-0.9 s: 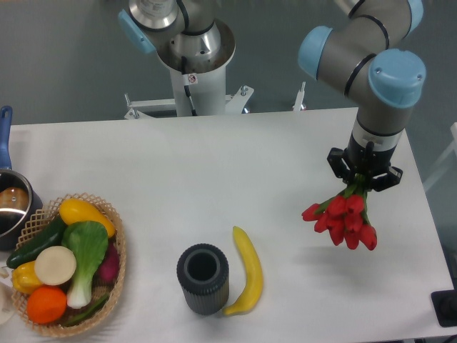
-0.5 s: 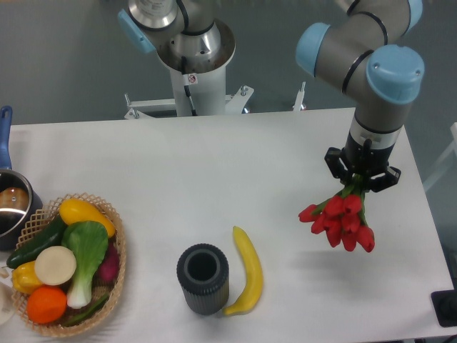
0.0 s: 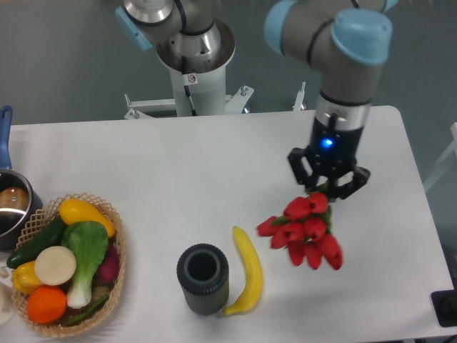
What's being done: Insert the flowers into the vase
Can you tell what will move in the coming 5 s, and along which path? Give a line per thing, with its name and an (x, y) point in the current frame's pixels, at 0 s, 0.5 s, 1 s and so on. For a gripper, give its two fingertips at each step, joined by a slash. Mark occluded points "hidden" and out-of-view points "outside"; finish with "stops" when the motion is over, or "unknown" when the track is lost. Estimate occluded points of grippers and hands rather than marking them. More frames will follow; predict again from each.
red tulip bouquet: (306, 226) (237, 229) (197, 226) (192, 226) (184, 239) (179, 257) (175, 275) (177, 286) (182, 283) (194, 257) (196, 242)
gripper: (313, 206)/(313, 206) (243, 226)/(243, 226) (193, 225)/(193, 225) (211, 229)/(211, 229) (184, 240)/(184, 240) (188, 260)/(188, 260) (178, 272)/(178, 272) (181, 280)/(179, 279) (186, 284)/(177, 273) (220, 275)/(185, 238) (243, 263)/(206, 229)

